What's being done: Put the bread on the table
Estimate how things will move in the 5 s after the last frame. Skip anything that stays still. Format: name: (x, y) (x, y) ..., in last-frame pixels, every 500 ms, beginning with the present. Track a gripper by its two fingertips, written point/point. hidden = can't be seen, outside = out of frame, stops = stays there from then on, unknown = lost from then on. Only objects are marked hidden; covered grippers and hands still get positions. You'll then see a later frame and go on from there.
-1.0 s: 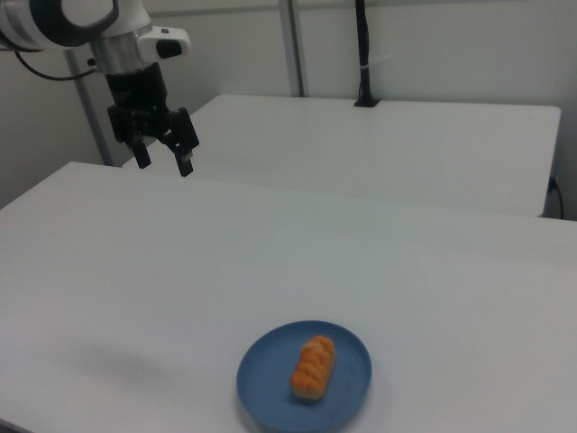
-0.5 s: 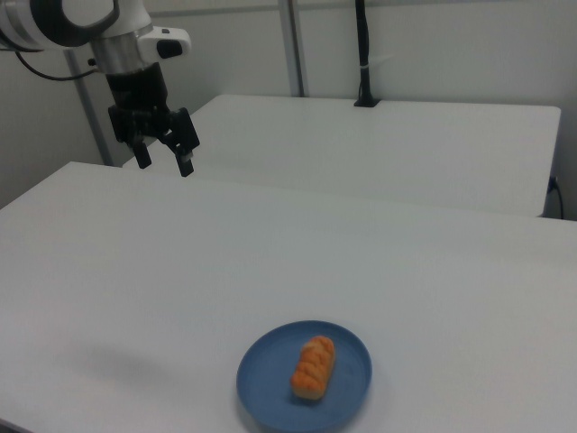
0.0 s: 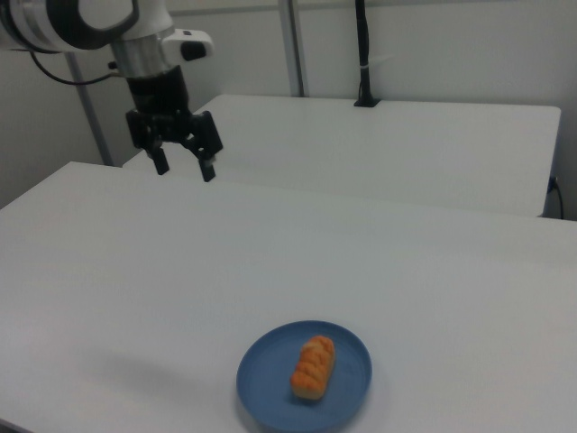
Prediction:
golden braided bread: (313, 367) (313, 367) (313, 367) (313, 367) (314, 367) (315, 368) (317, 368) (317, 351) (316, 316) (262, 311) (206, 306)
gripper: (206, 178)/(164, 173) (267, 201)/(218, 196) (311, 255)/(260, 247) (322, 317)/(274, 308) (329, 351)/(281, 343) (340, 368)/(293, 359) (335, 378)/(301, 371) (328, 375)/(310, 372) (325, 328)/(306, 324) (294, 276)/(276, 273) (218, 267)/(203, 265)

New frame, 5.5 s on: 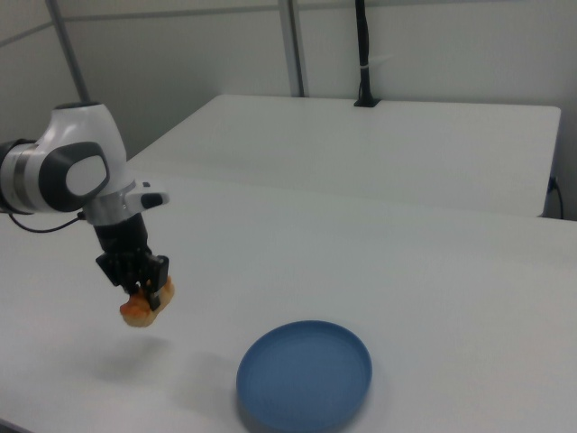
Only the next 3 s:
golden braided bread: (147, 300) (145, 317) (144, 330) stops
gripper: (155, 306)/(140, 304) (145, 322)/(131, 319) (151, 338)/(131, 333) (157, 335)/(125, 327) (159, 290)/(126, 282) (166, 225)/(131, 220) (181, 189)/(143, 184)

